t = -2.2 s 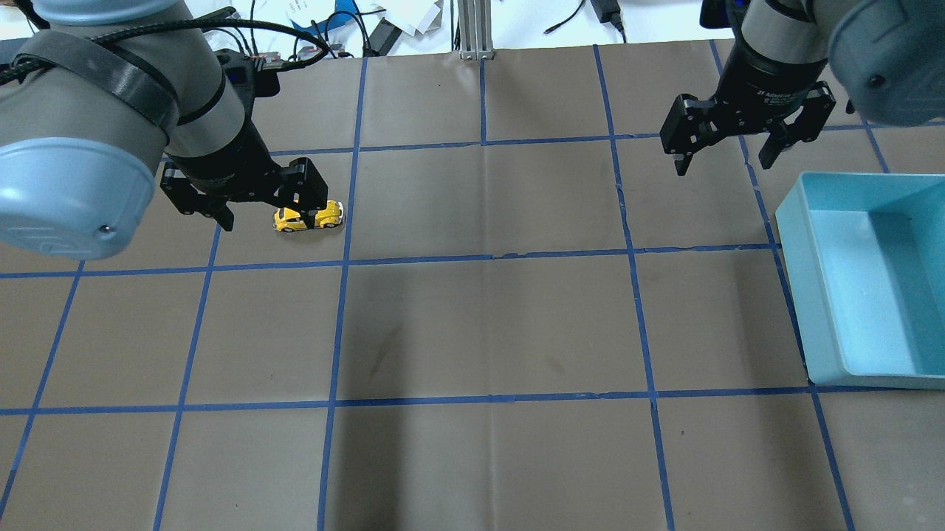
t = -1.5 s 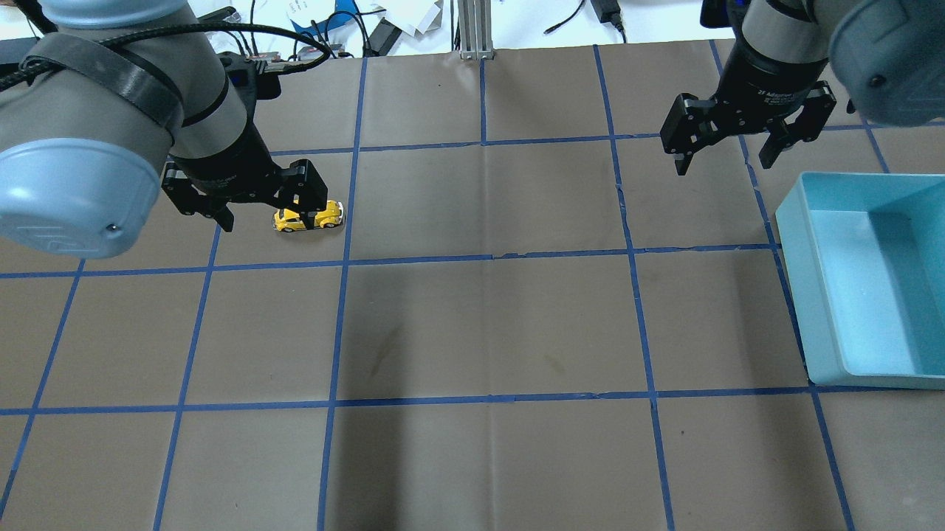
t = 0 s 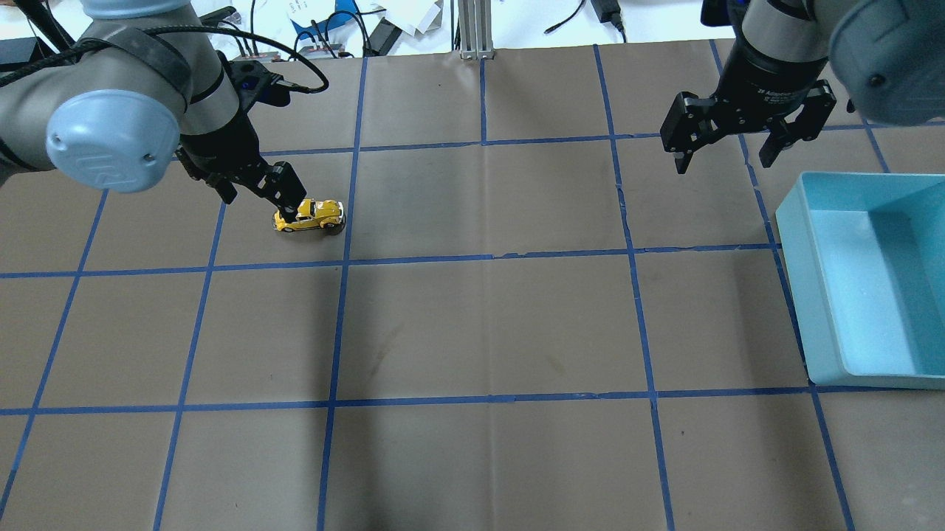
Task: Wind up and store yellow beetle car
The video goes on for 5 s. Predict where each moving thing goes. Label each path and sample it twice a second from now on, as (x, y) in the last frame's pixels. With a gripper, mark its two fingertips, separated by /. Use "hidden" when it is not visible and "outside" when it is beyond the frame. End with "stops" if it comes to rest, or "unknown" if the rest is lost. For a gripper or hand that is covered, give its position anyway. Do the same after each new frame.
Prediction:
robot's left gripper: (245, 198)/(294, 219) (274, 176)/(290, 218) (291, 179)/(286, 224) (291, 175)/(288, 221) (298, 181)/(295, 225) (302, 193)/(299, 236) (304, 194)/(300, 236) (306, 200)/(302, 241) (308, 201)/(305, 241) (308, 205)/(305, 241) (309, 212)/(306, 234)

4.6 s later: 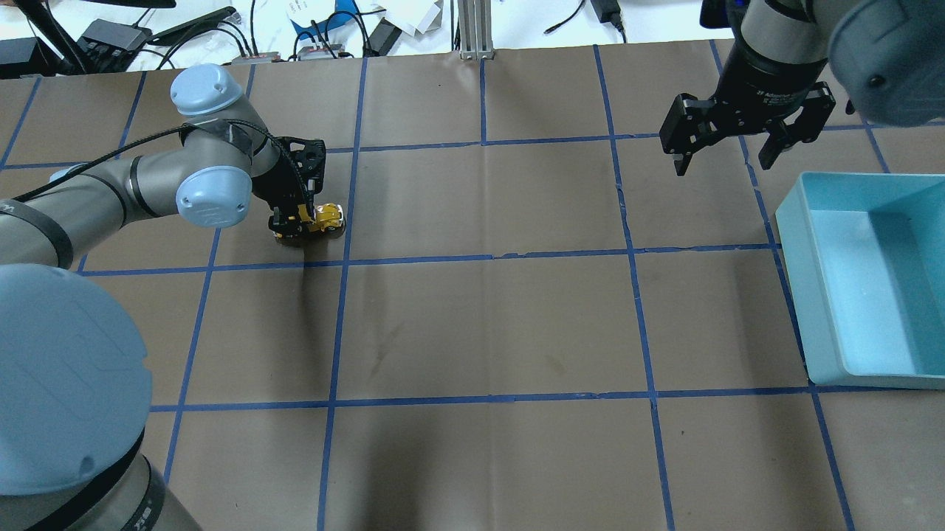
yellow beetle toy car: (307, 220) (309, 222) (314, 230) (320, 232) (321, 231) (320, 230) (312, 230) (300, 230) (296, 230) (291, 230) (286, 230)
robot's left gripper: (308, 209)/(305, 239) (309, 213)/(307, 235) (315, 224)/(311, 246) (321, 225)/(318, 247) (322, 222)/(319, 243) (320, 223)/(316, 244) (312, 225)/(308, 246) (302, 225)/(299, 246) (299, 224)/(296, 245) (293, 223)/(290, 245) (287, 223)/(284, 245)

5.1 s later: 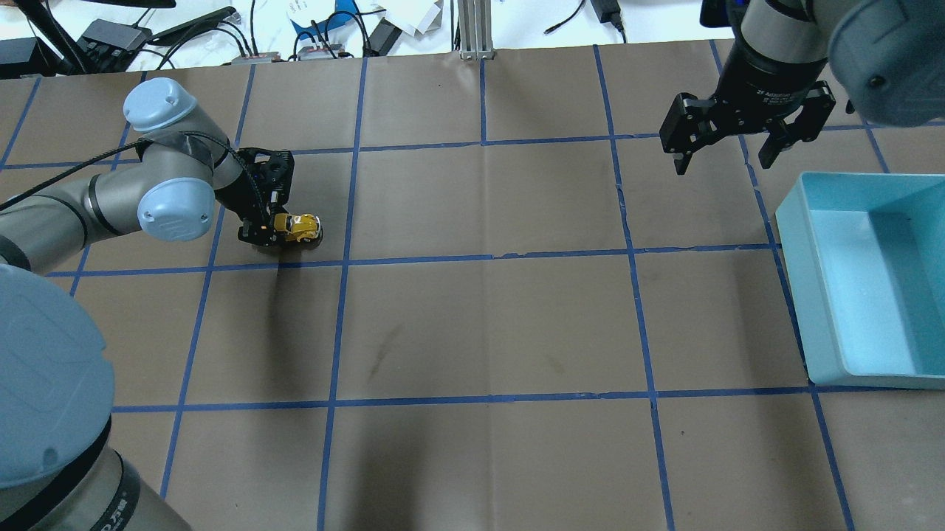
yellow beetle toy car: (285, 230) (280, 231) (271, 233) (264, 235) (261, 235) (254, 238) (251, 239) (248, 241) (250, 242) (265, 241) (310, 238)
robot's left gripper: (286, 223)/(283, 245) (280, 225)/(277, 247) (274, 227)/(271, 248) (267, 229)/(263, 250) (263, 230)/(259, 251) (257, 232)/(253, 253) (251, 234)/(247, 255) (248, 235)/(244, 256) (250, 233)/(244, 265) (246, 224)/(239, 264) (244, 223)/(238, 263)

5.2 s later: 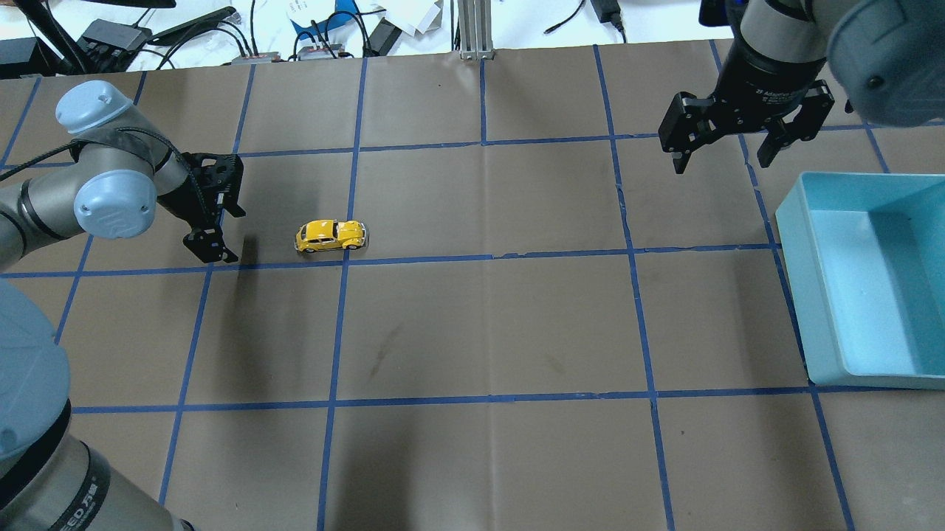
yellow beetle toy car: (331, 236) (353, 234) (394, 230) (449, 226) (495, 223) (527, 219) (580, 215) (588, 215) (595, 214) stops
robot's left gripper: (244, 222)/(237, 263) (242, 219)/(235, 261) (241, 218)/(234, 259) (240, 218)/(233, 259) (235, 218)/(229, 260) (234, 215)/(230, 257) (228, 194)/(241, 234) (230, 185)/(276, 202) (207, 185)/(269, 177) (198, 183)/(268, 179) (215, 181)/(284, 185)
robot's right gripper: (681, 168)/(758, 162) (681, 167)/(758, 162) (680, 167)/(758, 162) (681, 168)/(758, 162) (681, 168)/(758, 162) (681, 168)/(758, 162) (681, 167)/(758, 161) (680, 166)/(758, 161) (679, 165)/(757, 160) (678, 160)/(756, 155) (678, 137)/(755, 131)

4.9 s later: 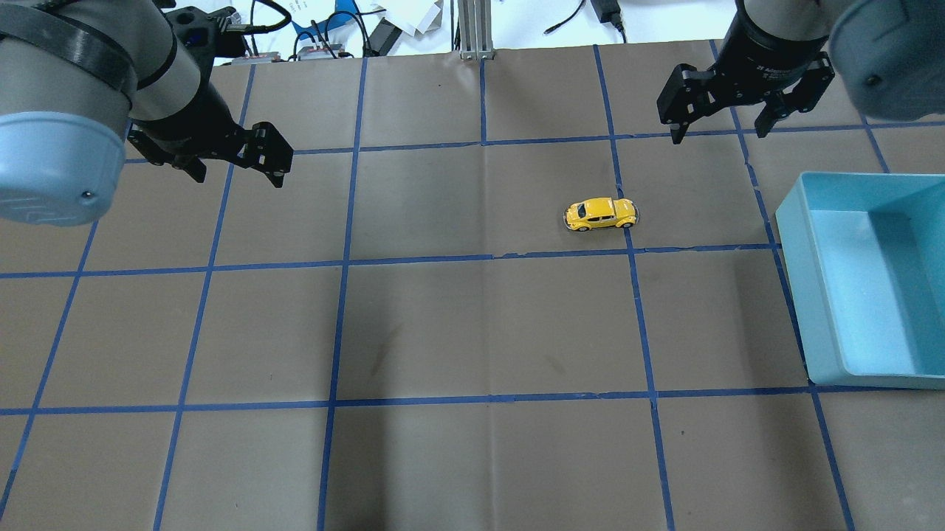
robot's left gripper: (208, 182)/(278, 184) (251, 194)/(319, 202) (224, 210)/(296, 222) (222, 213)/(294, 226) (222, 214)/(294, 227) (239, 222)/(310, 230) (243, 215)/(313, 220) (243, 215)/(313, 220) (250, 214)/(320, 216) stops
robot's right gripper: (677, 138)/(755, 132) (676, 134)/(754, 128) (677, 132)/(752, 117) (678, 131)/(735, 91) (674, 124)/(698, 68) (675, 129)/(677, 71) (669, 139)/(666, 85) (648, 144)/(643, 93) (633, 155)/(628, 106) (622, 168)/(617, 120) (609, 181)/(605, 135)

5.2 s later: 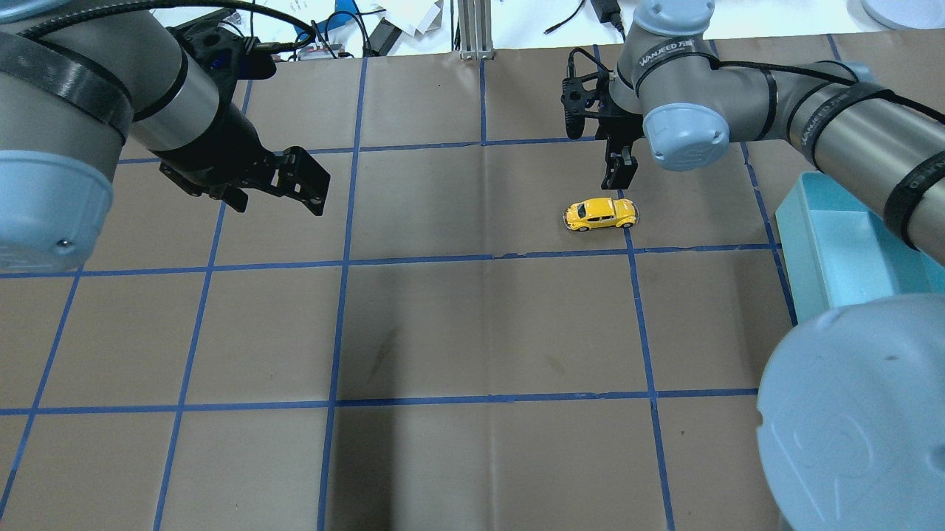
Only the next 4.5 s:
yellow beetle toy car: (601, 214) (601, 214) (601, 214) (601, 214) (601, 214) (601, 213) (602, 207) (637, 194) (672, 181) (707, 168)
robot's right gripper: (608, 187)/(603, 141) (606, 207)/(599, 162) (606, 215)/(598, 172) (606, 223)/(598, 179) (605, 231)/(597, 188) (602, 228)/(596, 192) (602, 218)/(597, 195) (611, 194)/(605, 170) (648, 182)/(642, 154) (714, 181)/(707, 152)

